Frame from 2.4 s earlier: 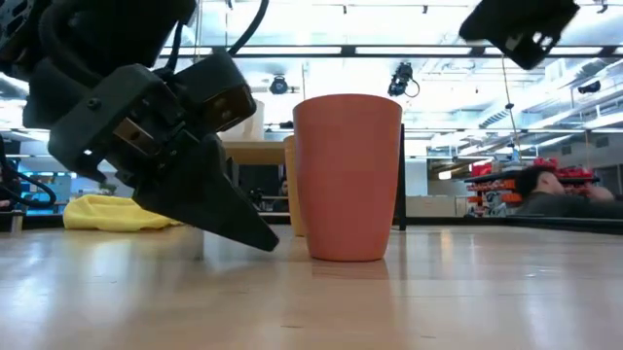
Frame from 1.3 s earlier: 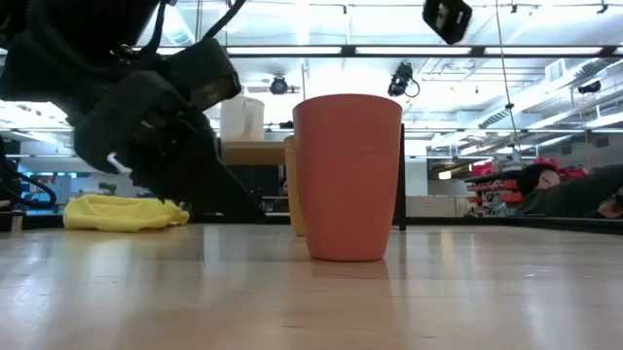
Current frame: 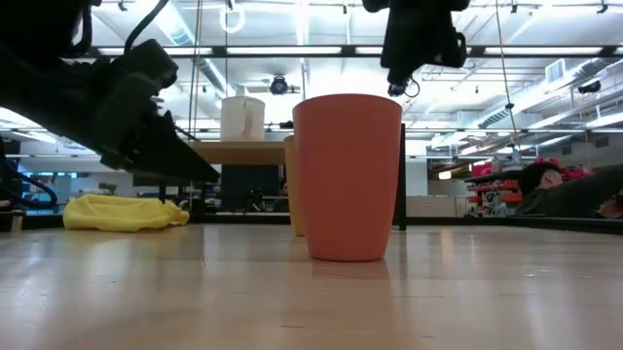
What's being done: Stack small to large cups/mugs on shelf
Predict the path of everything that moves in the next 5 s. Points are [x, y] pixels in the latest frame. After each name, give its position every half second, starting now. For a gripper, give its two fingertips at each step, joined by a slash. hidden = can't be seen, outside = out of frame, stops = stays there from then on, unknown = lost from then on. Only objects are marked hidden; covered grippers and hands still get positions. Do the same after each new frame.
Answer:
red plastic cup: [348, 176] [348, 176] [348, 176] [348, 176] [348, 176] [351, 176] [355, 175] [368, 171] [377, 167] [388, 131] [368, 54]
robot's left gripper: [217, 178]/[217, 178] [220, 161]/[221, 161] [221, 178]/[222, 177] [218, 170]/[218, 168] [217, 177]/[216, 173] [219, 174]/[219, 171] [219, 174]/[219, 171] [219, 174]/[219, 171] [224, 174]/[223, 172] stops
robot's right gripper: [388, 71]/[395, 85] [392, 92]/[399, 104] [391, 113]/[397, 125] [381, 108]/[387, 120] [375, 123]/[381, 134] [376, 137]/[382, 147] [372, 140]/[377, 146] [378, 144]/[379, 146] [385, 145]/[385, 145] [386, 106]/[387, 106] [374, 46]/[374, 46]

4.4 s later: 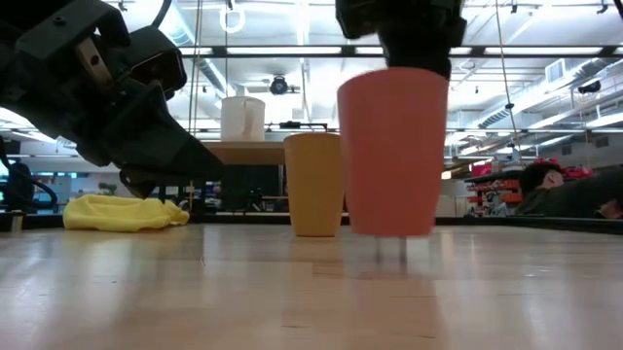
red plastic cup: [392, 151] [370, 52] [362, 61] [353, 70] [341, 74] [328, 94] [315, 106] [315, 108] [318, 109] stops
robot's left gripper: [223, 174]/[223, 173] [223, 175]/[223, 174] [223, 175]/[223, 174] [233, 177]/[233, 175] [255, 181]/[255, 180] [251, 195]/[252, 195] [247, 202]/[247, 202] stops
robot's right gripper: [393, 125]/[393, 126] [373, 49]/[373, 49] [357, 48]/[357, 48] [363, 60]/[364, 60] [354, 62]/[354, 62] [338, 89]/[339, 89] [323, 94]/[324, 94] [325, 96]/[326, 96] [327, 97]/[328, 97] stops

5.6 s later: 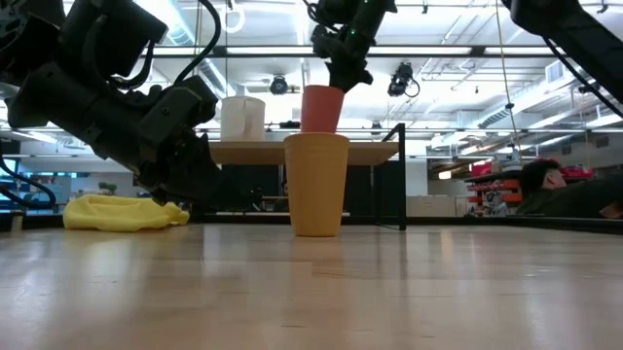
red plastic cup: [320, 113] [317, 110] [313, 108] [310, 109] [308, 112] [305, 115] stops
robot's left gripper: [245, 206]/[246, 205] [244, 207]/[245, 207] [244, 207]/[245, 206] [244, 207]/[245, 206] [245, 208]/[246, 207] [244, 209]/[245, 208] [244, 209]/[245, 209] [243, 211]/[244, 210] [234, 220]/[235, 220] [224, 225]/[225, 225] [232, 219]/[233, 219]
robot's right gripper: [328, 104]/[328, 105] [329, 97]/[330, 97] [320, 94]/[321, 94] [317, 96]/[318, 97] [315, 100]/[315, 100] [311, 98]/[313, 99] [306, 95]/[309, 97] [312, 92]/[315, 93] [331, 71]/[331, 71] [351, 90]/[352, 90] [361, 113]/[361, 113]

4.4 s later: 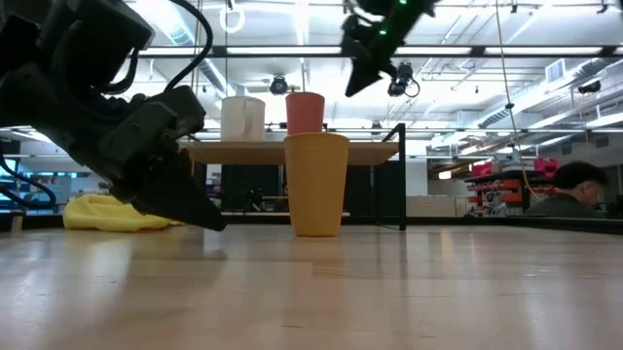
robot's left gripper: [224, 226]/[224, 225] [230, 220]/[231, 219] [234, 219]/[234, 219] [236, 219]/[236, 219] [236, 219]/[236, 219] [236, 219]/[236, 219] [235, 219]/[237, 219] [237, 206]/[237, 206] [204, 154]/[204, 154] [180, 134]/[181, 134] [167, 114]/[168, 114]
robot's right gripper: [346, 94]/[346, 94] [364, 105]/[364, 106] [345, 114]/[345, 114] [329, 119]/[329, 119] [325, 116]/[325, 116] [323, 115]/[323, 115] [322, 114]/[322, 114] [333, 114]/[333, 114] [354, 112]/[354, 112] [352, 109]/[352, 110] [356, 114]/[356, 115]

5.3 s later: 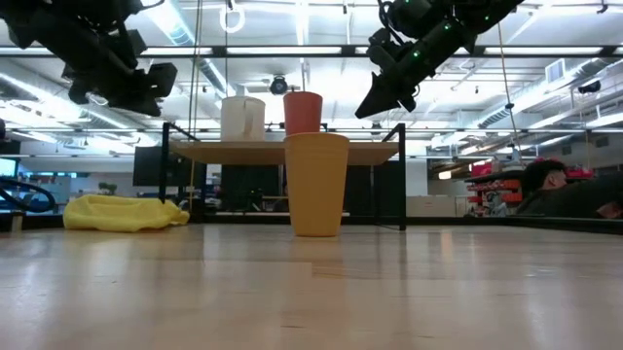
red plastic cup: [303, 118] [307, 118] [311, 118] [315, 118] [324, 118] [332, 118] stops
white mug: [242, 121] [247, 121] [251, 121] [256, 121] [264, 120] [272, 120] stops
wooden shelf with black frame: [283, 167] [288, 167] [293, 167] [298, 167] [307, 167] [317, 167] [322, 167] stops
robot's left gripper: [158, 112]/[158, 112] [163, 133]/[164, 133] [181, 142]/[183, 142] [193, 142]/[193, 142] [201, 140]/[202, 139] [216, 144]/[217, 143] stops
robot's right gripper: [356, 115]/[356, 115] [356, 115]/[356, 115] [356, 115]/[356, 116] [358, 117]/[358, 118] [358, 117]/[358, 117] [356, 115]/[356, 115] [332, 90]/[333, 91] [309, 109]/[309, 109] [302, 116]/[302, 116] [295, 108]/[295, 108] [287, 106]/[287, 106]

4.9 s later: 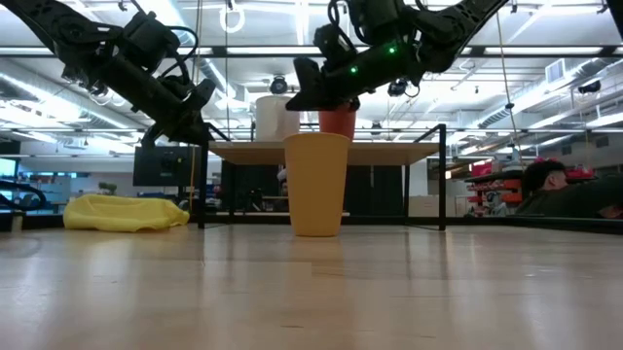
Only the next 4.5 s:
robot's left gripper: [214, 145]/[215, 144] [214, 145]/[215, 144] [214, 146]/[215, 145] [213, 146]/[214, 145] [187, 151]/[189, 150] [168, 159]/[169, 158] [165, 148]/[165, 148] [155, 168]/[156, 167] [174, 147]/[174, 146] [177, 145]/[177, 144]
robot's right gripper: [289, 107]/[289, 107] [290, 103]/[290, 103] [348, 89]/[348, 89] [374, 106]/[374, 106] [380, 107]/[380, 107] [377, 74]/[378, 75] [371, 51]/[371, 53] [345, 8]/[346, 10] [323, 58]/[327, 63] [335, 101]/[341, 104]

